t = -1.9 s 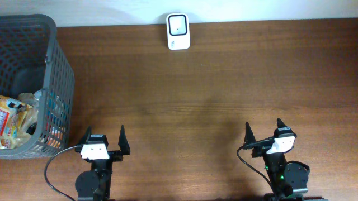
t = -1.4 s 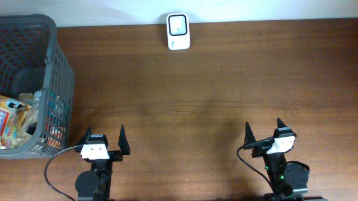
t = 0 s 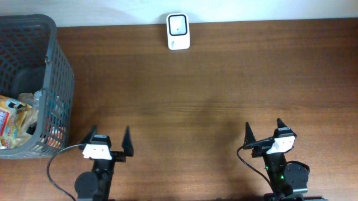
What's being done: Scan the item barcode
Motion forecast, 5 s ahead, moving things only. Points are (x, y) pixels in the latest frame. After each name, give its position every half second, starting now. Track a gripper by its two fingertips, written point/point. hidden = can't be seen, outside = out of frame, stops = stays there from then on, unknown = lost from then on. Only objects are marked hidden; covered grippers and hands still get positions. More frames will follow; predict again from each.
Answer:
robot's left gripper: (95, 126)/(126, 128) (96, 115)/(133, 131) (94, 78)/(129, 88) (31, 49)/(67, 38) outside/(11, 45) outside outside/(2, 69) outside/(9, 95) outside/(11, 108) outside/(17, 114) (7, 118)/(7, 118)

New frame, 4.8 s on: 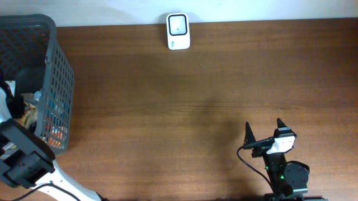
yellow snack bag: (10, 121) (11, 117) (44, 85) (76, 53) (112, 45) (153, 75) (177, 93) stops
robot's left gripper: (1, 119)/(14, 118) (2, 111)/(2, 111) outside outside (124, 36)/(124, 36) (170, 72)/(170, 72) (176, 84)/(176, 84) (168, 86)/(184, 84) (132, 44)/(158, 40) (6, 42)/(36, 27) outside

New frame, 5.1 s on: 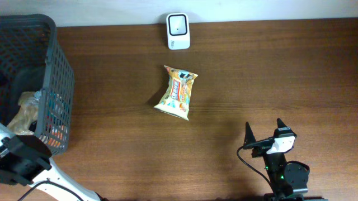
beige plastic pouch: (21, 121) (21, 121) (21, 121) (21, 121) (21, 121) (21, 121) (23, 116) (23, 116) (24, 114) (27, 111) (30, 108)
robot's left gripper: outside/(5, 85) outside/(27, 112) (12, 124)/(36, 114) (11, 115)/(34, 106) (22, 117)/(39, 112) (23, 115)/(33, 113) (5, 90)/(11, 88) (6, 110)/(34, 101) (12, 117)/(40, 111) (22, 119)/(35, 116) (26, 116)/(26, 116)

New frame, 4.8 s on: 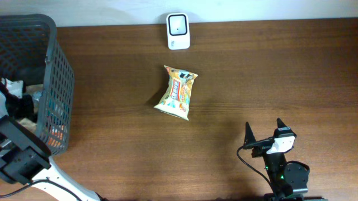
beige plastic pouch: (29, 109) (30, 107) (5, 56) (10, 28) (105, 26) (156, 48) (193, 75) (222, 96) stops
robot's left gripper: (26, 116)/(26, 116) (26, 114)/(26, 114) outside outside (107, 5)/(107, 5) (182, 50)/(182, 50) (211, 84)/(211, 84) (212, 86)/(225, 83) (130, 29)/(154, 27) outside (2, 106)/(24, 94)

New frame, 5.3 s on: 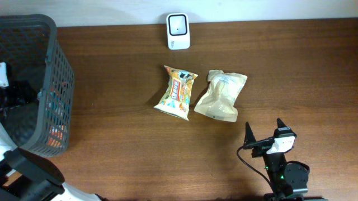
teal bottle: (49, 106) (49, 106) (49, 106) (51, 108) (51, 108) (51, 108) (51, 108) (49, 106) (40, 106) (33, 126) (33, 126)
red and black packet: (56, 89) (56, 89) (56, 89) (56, 89) (56, 89) (56, 89) (56, 89) (56, 89) hidden (36, 78) (36, 78)
robot's left gripper: (10, 102)/(34, 94) outside/(22, 82) (15, 93)/(37, 86) (34, 94)/(54, 90) (38, 104)/(55, 101) (38, 105)/(54, 103) (39, 97)/(51, 95) (41, 97)/(50, 96) (29, 79)/(32, 79) (10, 74)/(32, 70) (6, 71)/(29, 65)

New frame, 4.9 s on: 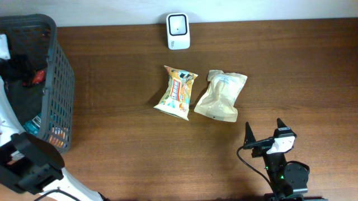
robot's left gripper: (6, 73)/(30, 67) (16, 68)/(35, 63) (30, 63)/(49, 60) (37, 78)/(54, 75) (33, 74)/(49, 71) (30, 73)/(47, 70) (38, 84)/(53, 81) (33, 73)/(46, 71) (32, 74)/(46, 73) (41, 80)/(53, 79) (43, 78)/(50, 77)

